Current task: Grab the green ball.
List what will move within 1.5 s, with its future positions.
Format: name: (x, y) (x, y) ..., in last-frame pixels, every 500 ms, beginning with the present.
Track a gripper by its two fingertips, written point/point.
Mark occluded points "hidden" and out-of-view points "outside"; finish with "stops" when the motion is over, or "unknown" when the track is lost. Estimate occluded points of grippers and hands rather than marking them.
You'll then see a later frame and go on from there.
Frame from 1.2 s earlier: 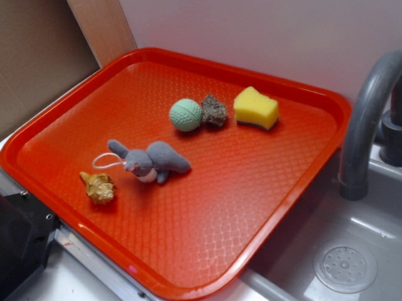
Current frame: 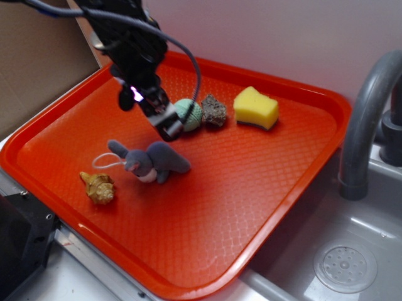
green dimpled ball: (186, 115) (177, 108) (169, 102) (107, 57)
gray-brown rock: (214, 111) (218, 110) (222, 109) (224, 108)
robot's right gripper: (154, 96)/(178, 124) (189, 115)/(209, 134) (191, 115)/(207, 130) (109, 59)/(127, 72)

